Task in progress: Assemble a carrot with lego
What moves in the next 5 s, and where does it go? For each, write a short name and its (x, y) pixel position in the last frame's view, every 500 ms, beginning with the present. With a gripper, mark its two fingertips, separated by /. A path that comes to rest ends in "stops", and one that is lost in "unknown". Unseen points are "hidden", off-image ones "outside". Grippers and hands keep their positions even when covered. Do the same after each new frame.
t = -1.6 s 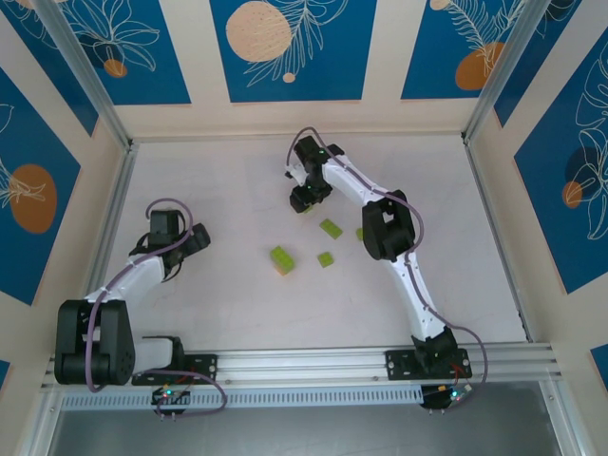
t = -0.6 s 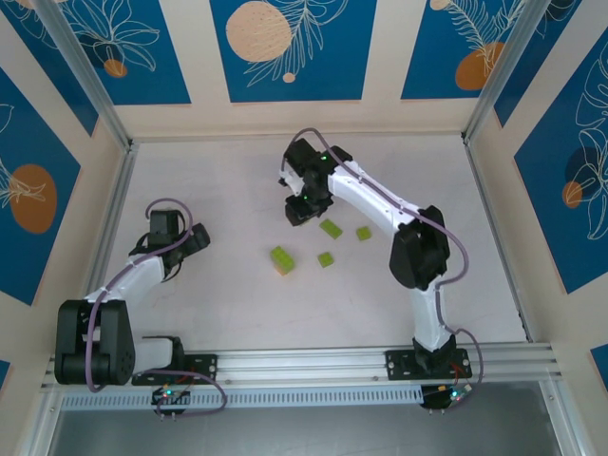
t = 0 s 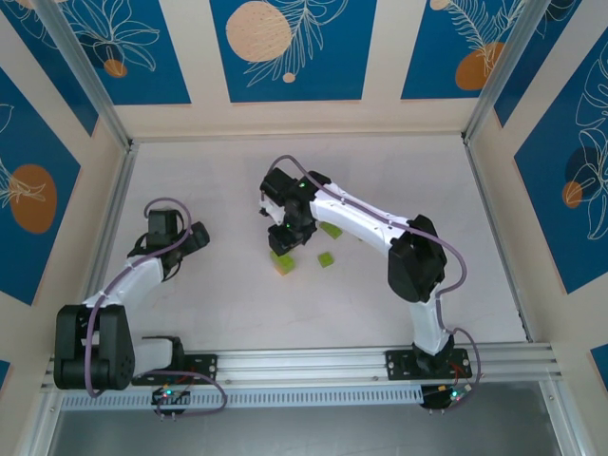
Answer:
small green lego brick: (286, 245) (284, 249) (283, 253) hidden hidden hidden hidden hidden hidden (284, 260) (284, 260)
robot's right gripper: (281, 251)/(290, 245) (279, 255)/(289, 249) (278, 258)/(287, 252) (277, 260)/(286, 254) (278, 261)/(286, 255) (278, 263)/(287, 257) (279, 262)/(286, 255) (284, 262)/(292, 255) (287, 270)/(300, 258) (284, 261)/(302, 244) (320, 224)/(339, 213)

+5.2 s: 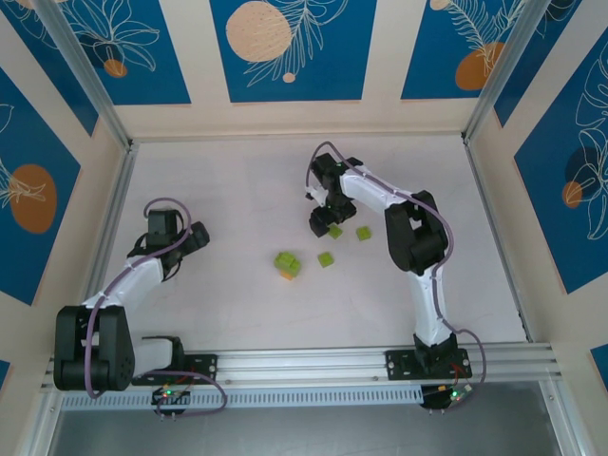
long green lego brick: (331, 228) (331, 228) (332, 229) (323, 224) (311, 235) (298, 246) (291, 253) stops
robot's right gripper: (322, 232)/(339, 221) (325, 232)/(339, 222) (327, 231)/(335, 225) (316, 226)/(325, 221) (285, 248)/(293, 240) (285, 253)/(293, 245) (286, 260)/(294, 252) stops

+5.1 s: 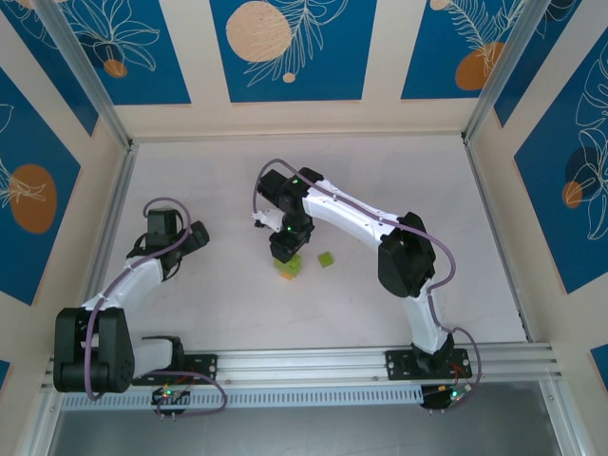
long green lego brick: (291, 256) (290, 256) (290, 257) (290, 259) (290, 260) (291, 261) (292, 263) (290, 259) (299, 244) (316, 225) (316, 227)
robot's right gripper: (284, 260)/(291, 252) (283, 262)/(290, 253) (283, 263)/(290, 254) (284, 264)/(291, 255) (285, 265)/(291, 256) (285, 264)/(291, 255) (289, 268)/(295, 258) (285, 265)/(292, 256) (290, 243)/(298, 235) (313, 222)/(322, 218) (312, 229)/(325, 223)

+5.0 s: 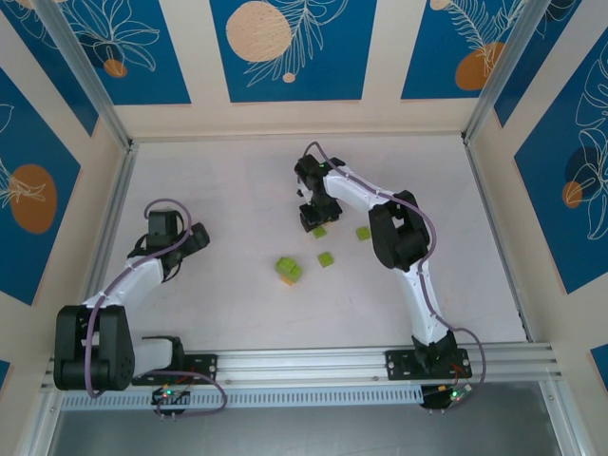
long green lego brick: (316, 227) (318, 227) (318, 227) (313, 227) (302, 236) (293, 256) (292, 262) stops
robot's right gripper: (312, 229)/(325, 223) (313, 230)/(325, 225) (313, 227)/(322, 223) (314, 224)/(323, 220) (291, 242)/(298, 236) (289, 258)/(295, 251) (288, 265)/(295, 258) stops

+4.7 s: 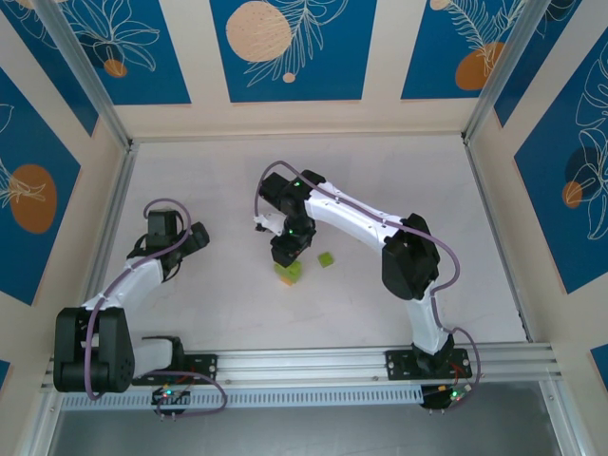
orange and green lego stack: (289, 272) (289, 272) (289, 273) (289, 273) (283, 281) (283, 297) (288, 302) stops
small green lego brick: (284, 267) (284, 267) (284, 268) (285, 268) (278, 277) (278, 294) (282, 300) stops
long green lego brick: (290, 263) (290, 264) (290, 265) (290, 266) (283, 275) (283, 290) (288, 296) stops
robot's left gripper: (170, 248)/(199, 234) (170, 248)/(199, 234) (170, 248)/(199, 234) (170, 249)/(199, 235) (170, 249)/(199, 235) (170, 249)/(199, 235) (170, 249)/(199, 235) (170, 249)/(198, 234) (183, 239)/(212, 229) (234, 249)/(258, 266) (263, 281)/(277, 312)
robot's right gripper: (285, 265)/(291, 258) (285, 266)/(291, 258) (285, 269)/(291, 261) (285, 267)/(291, 259) (280, 274)/(283, 264) (281, 291)/(282, 280) (286, 300)/(288, 289) (286, 304)/(289, 283) (285, 248)/(297, 224) (332, 236)/(354, 226) (328, 233)/(348, 224)

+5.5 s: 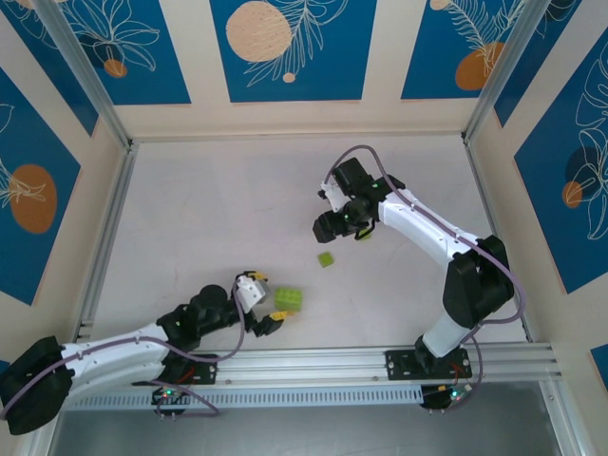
robot's left gripper: (267, 280)/(285, 310) (280, 285)/(293, 317) (284, 281)/(294, 310) (288, 283)/(294, 302) (289, 281)/(295, 302) (291, 288)/(294, 303) (292, 288)/(296, 304) (290, 284)/(294, 305) (288, 283)/(293, 302) stops
robot's right gripper: (321, 235)/(339, 228) (314, 246)/(331, 238) (303, 250)/(321, 242) (309, 246)/(327, 238) (321, 260)/(339, 252) (321, 262)/(340, 253) (318, 258)/(336, 249) stops

